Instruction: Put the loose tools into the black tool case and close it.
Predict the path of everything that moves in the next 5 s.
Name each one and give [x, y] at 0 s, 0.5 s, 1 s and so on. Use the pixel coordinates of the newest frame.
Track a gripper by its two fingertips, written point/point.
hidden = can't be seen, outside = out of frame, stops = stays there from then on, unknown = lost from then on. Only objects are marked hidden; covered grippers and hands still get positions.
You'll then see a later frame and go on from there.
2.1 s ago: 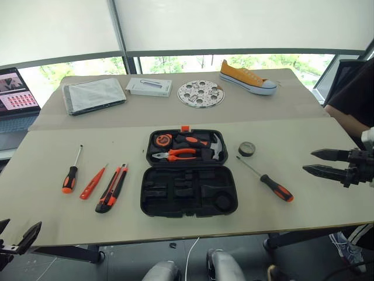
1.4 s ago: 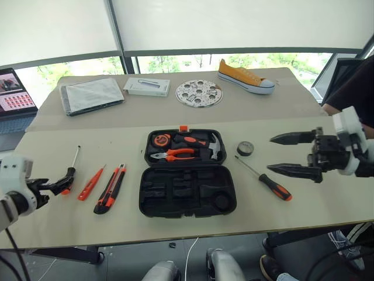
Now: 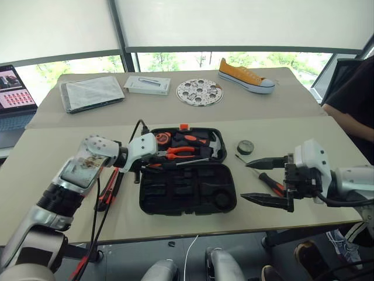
small black and orange screwdriver: [172, 164] [176, 168] [178, 169] [177, 170] [177, 170] [177, 170] [175, 171] stops
large black and orange screwdriver: [271, 183] [271, 183] [271, 183] [271, 183] [271, 183] [271, 183] [268, 170] [254, 155] [230, 164] [207, 173] [197, 177]
black tape roll: [247, 149] [247, 149] [247, 149] [247, 149] [247, 149] [247, 149] [249, 145] [252, 140] stops
left gripper: [170, 161]/[168, 166] [173, 163]/[171, 169] [175, 165]/[173, 170] [180, 167]/[179, 171] [178, 160]/[177, 172] [171, 153]/[172, 179] [165, 164]/[165, 191] [152, 169]/[152, 196] stops
right gripper: [245, 165]/[240, 196] [247, 163]/[240, 193] [248, 162]/[240, 191] [248, 162]/[240, 191] [267, 169]/[254, 191] [290, 180]/[274, 190] [281, 172]/[272, 180] [266, 158]/[259, 167] [238, 161]/[233, 171] [209, 164]/[206, 174] [193, 172]/[192, 177]

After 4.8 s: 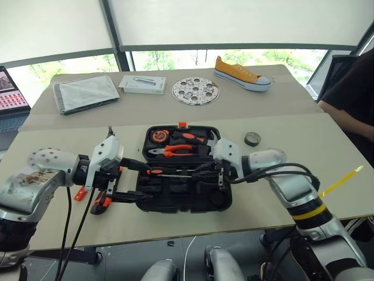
orange voltage tester pen: [87, 186] [87, 186] [87, 186] [93, 182] [88, 185] [88, 184] [105, 182] [133, 182] [161, 183] [167, 183] [168, 183]
left gripper: [152, 169]/[152, 197] [151, 167]/[151, 196] [109, 184]/[121, 204] [64, 194]/[85, 208] [69, 184]/[89, 194] [85, 181]/[92, 186] [104, 181]/[107, 184] [131, 181]/[132, 185] [159, 181]/[157, 187] [165, 180]/[164, 185] [167, 178]/[166, 182]
right gripper: [193, 170]/[192, 176] [192, 175]/[192, 179] [201, 151]/[200, 168] [208, 150]/[208, 177] [210, 151]/[207, 181] [212, 151]/[207, 183] [214, 158]/[209, 189] [216, 164]/[211, 196] [218, 171]/[212, 202] stops

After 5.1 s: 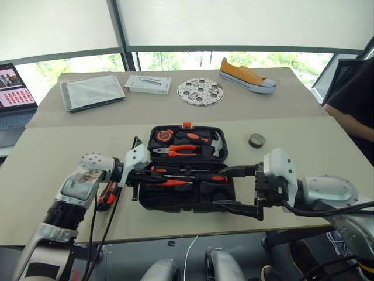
orange and black utility knife: [107, 191] [107, 191] [107, 191] [109, 190] [114, 186] [108, 186] [149, 182] [172, 197] [175, 198] stops
left gripper: [167, 178]/[166, 181] [156, 175]/[157, 182] [144, 173]/[148, 183] [91, 182]/[109, 198] [83, 193]/[106, 200] [105, 188]/[114, 191] [144, 179]/[140, 194] [161, 192]/[157, 202] [167, 183]/[163, 203] [165, 183]/[163, 195] [171, 194]/[169, 198]
right gripper: [219, 172]/[213, 202] [216, 169]/[211, 199] [214, 165]/[209, 195] [205, 164]/[204, 195] [200, 166]/[201, 197] [203, 168]/[202, 200] [216, 179]/[213, 211] [220, 179]/[213, 211] [219, 176]/[212, 207] [218, 174]/[211, 205] [217, 174]/[210, 204]

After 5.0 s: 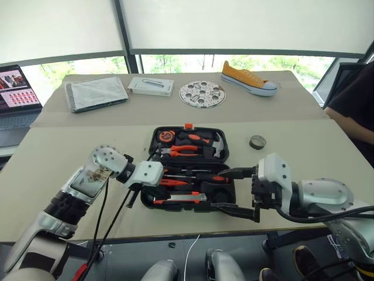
black tape roll: [254, 140] [254, 140] [254, 140] [254, 140] [254, 140] [254, 140] [252, 144] [240, 163] [227, 181] [221, 193] [221, 195]
left gripper: [171, 194]/[169, 198] [168, 184]/[167, 187] [171, 190]/[168, 193] [174, 187]/[172, 191] [170, 168]/[169, 180] [167, 149]/[167, 170] [170, 135]/[169, 159] [171, 151]/[168, 178] [173, 166]/[166, 197] [168, 173]/[161, 201] [152, 174]/[149, 190]
right gripper: [217, 174]/[210, 204] [219, 175]/[212, 207] [219, 175]/[212, 207] [219, 175]/[212, 206] [237, 164]/[228, 191] [255, 152]/[244, 175] [264, 137]/[250, 154] [247, 160]/[239, 173] [230, 184]/[228, 193] [225, 193]/[223, 200] [232, 181]/[232, 186]

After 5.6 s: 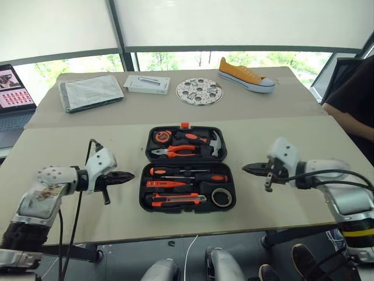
small black and orange screwdriver: [173, 171] [174, 177] [176, 184] [176, 184] [176, 184] [176, 184] [176, 184] [176, 175] hidden hidden hidden
large black and orange screwdriver: [201, 178] [203, 184] [205, 192] [205, 192] [205, 192] [205, 192] [205, 192] [203, 180] hidden hidden hidden
orange voltage tester pen: [164, 184] [165, 191] [167, 199] [167, 199] [167, 199] [167, 199] [167, 199] [167, 187] hidden hidden hidden
orange and black utility knife: [175, 200] [176, 207] [178, 217] [178, 217] [178, 217] [177, 217] [176, 217] [177, 203] hidden hidden hidden
black tape roll: [221, 197] [224, 205] [227, 214] [227, 214] [227, 214] [225, 214] [225, 214] [224, 198] hidden hidden hidden
black tool case: [186, 171] [188, 177] [191, 184] [191, 184] [190, 184] [189, 184] [188, 184] [187, 169] [188, 162] [189, 167] [190, 173]
left gripper: [134, 175]/[134, 177] [137, 180]/[138, 184] [133, 185]/[136, 191] [144, 156]/[154, 161] [149, 154]/[155, 157] [146, 152]/[149, 156] [146, 152]/[150, 156] [144, 143]/[146, 147] [136, 140]/[140, 145] [125, 145]/[132, 153] [115, 150]/[124, 162]
right gripper: [242, 167]/[243, 170] [242, 176]/[241, 180] [251, 182]/[248, 188] [241, 153]/[231, 162] [231, 149]/[225, 153] [229, 150]/[225, 153] [228, 152]/[225, 156] [227, 142]/[225, 145] [229, 150]/[228, 156] [233, 177]/[233, 185] [237, 204]/[237, 215]

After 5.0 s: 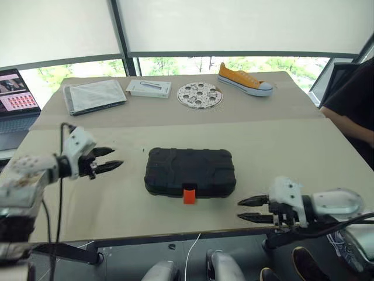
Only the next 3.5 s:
left gripper: [115, 150]/[124, 162] [150, 149]/[149, 153] [158, 158]/[157, 161] [183, 172]/[181, 175] [183, 172]/[182, 175] [184, 170]/[182, 174] [186, 169]/[184, 172] [189, 167]/[187, 171]
right gripper: [237, 204]/[237, 215] [223, 195]/[223, 198] [234, 182]/[234, 185] [221, 195]/[221, 197] [210, 192]/[210, 194] [207, 187]/[207, 189] [207, 189]/[207, 192] [207, 201]/[207, 203]

